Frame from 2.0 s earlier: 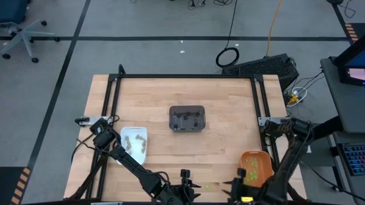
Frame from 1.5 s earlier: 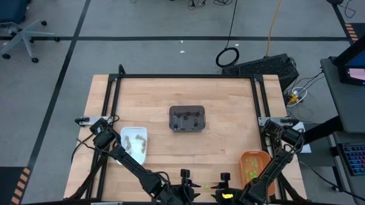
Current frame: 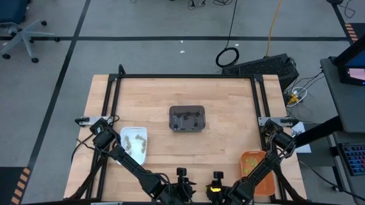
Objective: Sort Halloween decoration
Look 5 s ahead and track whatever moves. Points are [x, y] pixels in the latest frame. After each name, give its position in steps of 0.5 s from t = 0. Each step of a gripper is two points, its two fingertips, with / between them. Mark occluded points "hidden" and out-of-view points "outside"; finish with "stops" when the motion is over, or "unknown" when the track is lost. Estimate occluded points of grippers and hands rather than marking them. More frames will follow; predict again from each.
small green decoration: hidden hidden hidden hidden [213, 165] [214, 149] stops
robot's left gripper: [196, 184]/[196, 191] [196, 184]/[196, 191] [195, 188]/[194, 194] [193, 179]/[192, 186] [192, 164]/[192, 170] [190, 143]/[191, 150] [185, 134]/[186, 140] stops
robot's right gripper: [207, 189]/[207, 184] [208, 189]/[208, 188] [208, 189]/[208, 189] [209, 180]/[209, 180] [212, 166]/[212, 166] [212, 148]/[212, 148] stops

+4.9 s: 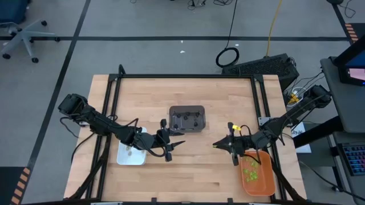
small green decoration: [214, 146] [214, 145] [215, 148] [223, 151] [233, 153] hidden hidden [248, 170] stops
robot's left gripper: [184, 134]/[186, 141] [184, 134]/[186, 141] [184, 135]/[185, 142] [184, 139]/[184, 146] [184, 139]/[184, 145] [182, 136]/[184, 142] [172, 127]/[174, 134] [170, 128]/[171, 134] [163, 127]/[163, 134] [164, 131]/[164, 136] [164, 134]/[164, 134]
robot's right gripper: [213, 146]/[213, 145] [213, 146]/[213, 145] [213, 146]/[213, 146] [216, 155]/[216, 155] [235, 155]/[235, 155] [251, 164]/[251, 163] [255, 166]/[255, 165] [253, 167]/[253, 161] [240, 149]/[240, 147] [232, 150]/[232, 150] [229, 151]/[229, 151]

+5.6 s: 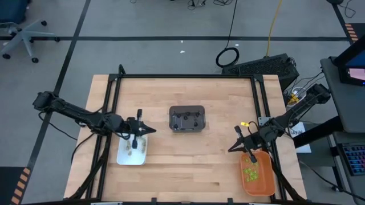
robot's left gripper: [157, 131]/[157, 131] [150, 131]/[150, 131] [146, 131]/[146, 131] [145, 129]/[145, 129] [144, 127]/[144, 127] [142, 127]/[142, 127] [142, 126]/[142, 126] stops
robot's right gripper: [228, 151]/[228, 151] [228, 152]/[228, 152] [228, 152]/[228, 152] [229, 151]/[229, 151] [229, 147]/[229, 147] [230, 140]/[230, 140] [229, 136]/[229, 136] [228, 132]/[228, 132] [227, 126]/[227, 126] stops

